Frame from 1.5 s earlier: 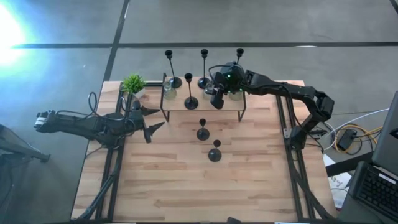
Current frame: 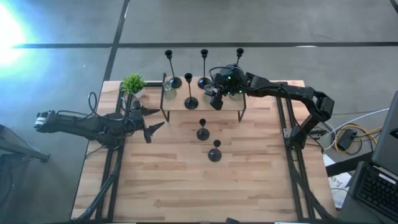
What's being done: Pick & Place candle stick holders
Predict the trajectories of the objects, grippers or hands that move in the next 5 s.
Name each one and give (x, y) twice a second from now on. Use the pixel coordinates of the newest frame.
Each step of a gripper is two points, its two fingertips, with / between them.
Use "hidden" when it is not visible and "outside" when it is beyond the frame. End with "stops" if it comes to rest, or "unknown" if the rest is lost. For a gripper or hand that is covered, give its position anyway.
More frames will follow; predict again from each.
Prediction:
robot's right gripper: (205, 93)/(207, 88) (204, 92)/(206, 86) (203, 91)/(205, 85) (204, 93)/(206, 87) (205, 93)/(207, 86) (204, 94)/(208, 84) (210, 97)/(213, 88) (213, 97)/(214, 92) (213, 94)/(213, 94) (208, 96)/(208, 96) (207, 95)/(207, 95)

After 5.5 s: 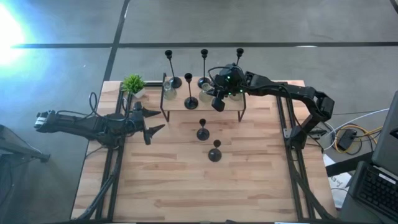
robot's right gripper: (207, 93)/(207, 93) (206, 92)/(206, 92) (205, 90)/(205, 90) (205, 90)/(205, 90) (205, 90)/(205, 90) (205, 90)/(205, 90) (206, 91)/(206, 91) (208, 98)/(208, 98) (213, 109)/(213, 109) (227, 114)/(227, 114) (232, 125)/(232, 125)

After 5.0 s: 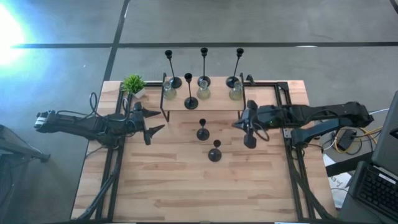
short black candlestick holder: (215, 151) (215, 151) (215, 151) (215, 151) (215, 138) (216, 125) (215, 110) (212, 103) (207, 101) (204, 99) (204, 98)
robot's right gripper: (232, 125)/(232, 125) (231, 140)/(231, 140) (227, 150)/(227, 147) (215, 153)/(216, 146) (213, 146)/(213, 146) (215, 123)/(215, 122) (215, 106)/(215, 106) (212, 98)/(212, 98) (206, 96)/(206, 96) (202, 94)/(202, 94) (202, 93)/(202, 93)

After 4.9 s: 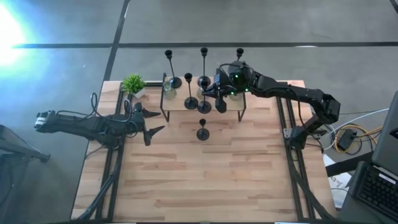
robot's right gripper: (202, 93)/(202, 93) (202, 92)/(202, 92) (203, 92)/(203, 92) (202, 92)/(202, 92) (201, 92)/(201, 92) (201, 93)/(201, 90) (201, 94)/(201, 86) stops

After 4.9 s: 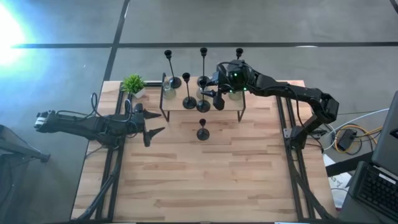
robot's left gripper: (161, 115)/(164, 127) (161, 115)/(164, 127) (161, 115)/(164, 127) (162, 120)/(164, 133) (158, 132)/(156, 144) stops
robot's right gripper: (201, 92)/(202, 86) (205, 94)/(206, 88) (214, 100)/(214, 94) (224, 126)/(223, 121) (224, 134)/(224, 130) (223, 133)/(224, 130) (216, 134)/(216, 131) (207, 134)/(208, 129) (203, 130)/(204, 126) stops

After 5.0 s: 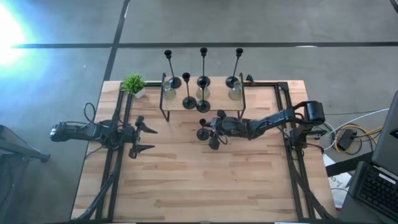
short black candlestick holder: (203, 130) (204, 132) (211, 126) (221, 109) (221, 99) (218, 95) stops
robot's right gripper: (201, 129)/(202, 125) (200, 127)/(201, 126) (208, 127)/(208, 127) (223, 104)/(223, 104) (221, 95)/(221, 95) (215, 90)/(215, 90) stops

